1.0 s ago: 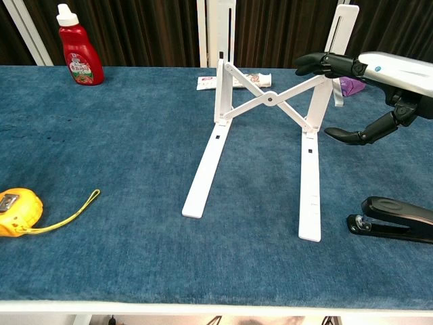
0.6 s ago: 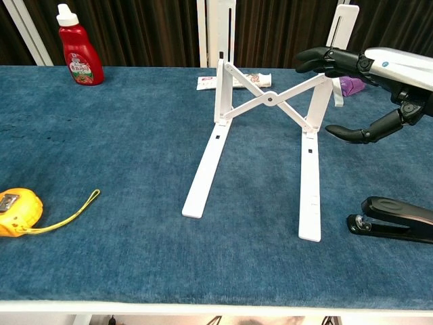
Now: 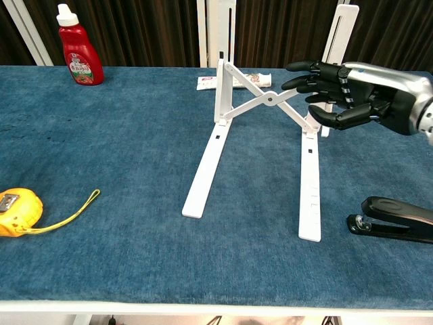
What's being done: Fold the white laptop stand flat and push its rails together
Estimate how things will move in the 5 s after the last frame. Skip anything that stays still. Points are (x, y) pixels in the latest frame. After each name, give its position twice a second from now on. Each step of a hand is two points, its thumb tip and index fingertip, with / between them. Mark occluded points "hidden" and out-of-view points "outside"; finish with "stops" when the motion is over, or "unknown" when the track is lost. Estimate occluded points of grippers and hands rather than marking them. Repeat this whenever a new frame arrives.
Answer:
white folding laptop stand: (268, 115) (269, 112) (270, 114) (270, 114) (270, 114) (270, 114) (270, 114) (266, 133) (263, 157) (262, 162) (262, 162)
left robot hand: outside outside outside outside outside outside outside outside outside (21, 87)/(0, 30) (104, 156)/(143, 89)
right robot hand: (309, 107)/(286, 67) (301, 108)/(287, 79) (281, 114)/(260, 84) (215, 110)/(202, 83) (209, 98)/(186, 55) (376, 53)/(383, 10) (371, 63)/(367, 16) (347, 135)/(323, 61) (371, 167)/(338, 82) (356, 139)/(334, 85) (334, 129)/(348, 110)

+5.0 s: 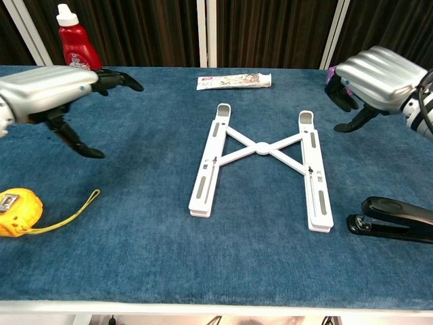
white folding laptop stand: (262, 162) (262, 162) (252, 162) (244, 162) (239, 163) (240, 168) (234, 172) (230, 173) (229, 174) (228, 172) (231, 167)
left robot hand: (104, 156)/(143, 89) (154, 148)/(185, 86) (187, 147)/(212, 89) (188, 142)/(210, 85) (174, 144)/(197, 89) (196, 153)/(219, 105) (208, 158)/(231, 108) (136, 127)/(157, 60) (89, 122)/(108, 47) (84, 121)/(102, 45) (59, 114)/(78, 37)
right robot hand: (334, 129)/(348, 110) (325, 149)/(339, 132) (312, 154)/(323, 138) (303, 156)/(312, 141) (298, 156)/(307, 142) (291, 157)/(300, 142) (267, 160)/(276, 145) (263, 183)/(213, 139) (265, 192)/(188, 154) (254, 193)/(187, 162) (248, 184)/(208, 163)

